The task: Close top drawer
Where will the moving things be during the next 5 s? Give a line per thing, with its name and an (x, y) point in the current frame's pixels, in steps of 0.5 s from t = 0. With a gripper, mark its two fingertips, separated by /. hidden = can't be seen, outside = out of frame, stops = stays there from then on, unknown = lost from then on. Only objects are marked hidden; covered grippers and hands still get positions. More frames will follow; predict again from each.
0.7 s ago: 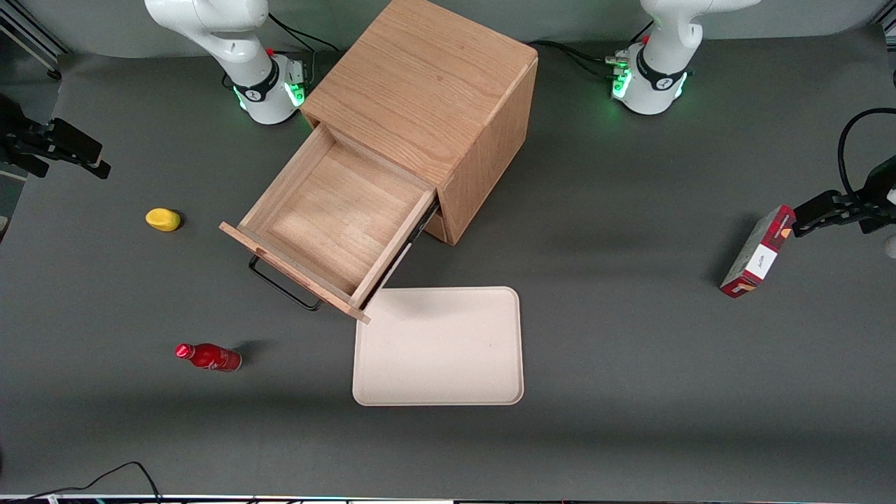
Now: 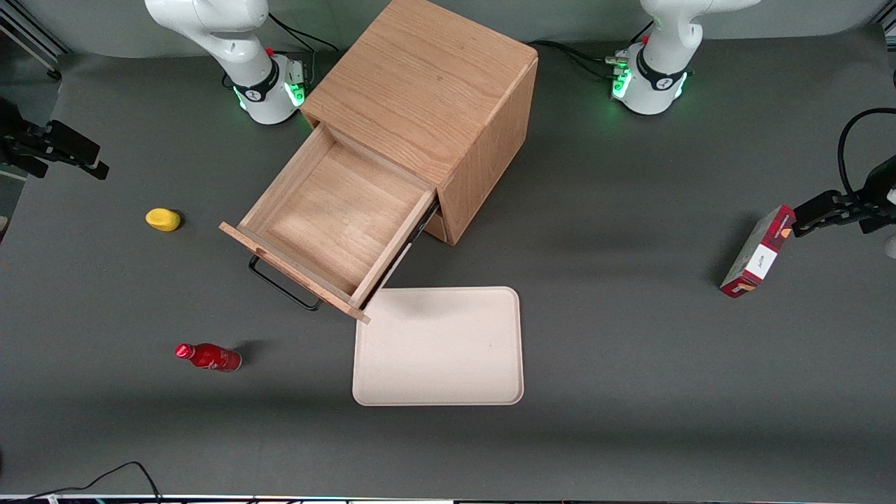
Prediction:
gripper: (49, 174)/(105, 175) (52, 185)/(110, 178) (73, 202)/(131, 181) (159, 249)/(207, 211) (174, 273)/(212, 230) (216, 296)/(243, 256) (230, 300)/(256, 263) (246, 313)/(273, 280) (255, 312)/(282, 281) (261, 316)/(286, 286) (265, 315)/(291, 285)

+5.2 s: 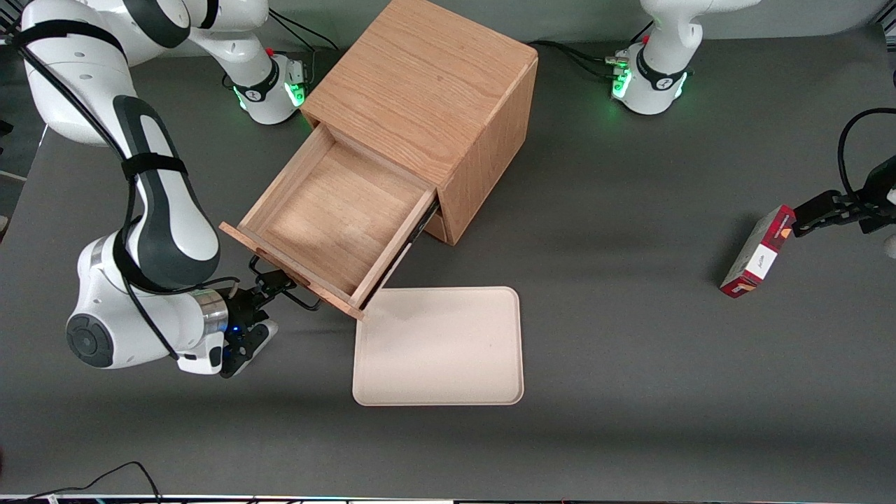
wooden top drawer: (337, 220) (346, 207) (356, 194) (370, 176) (384, 157) (399, 136) (404, 130) (407, 125) stops
gripper: (268, 313)/(293, 284) (272, 297)/(298, 268) (282, 281)/(308, 253) (291, 261)/(319, 234) (309, 236)/(338, 210) (324, 214)/(354, 189) (333, 193)/(364, 169) (332, 190)/(364, 167) (331, 179)/(364, 151) (242, 137)/(293, 112) (86, 97)/(148, 103)

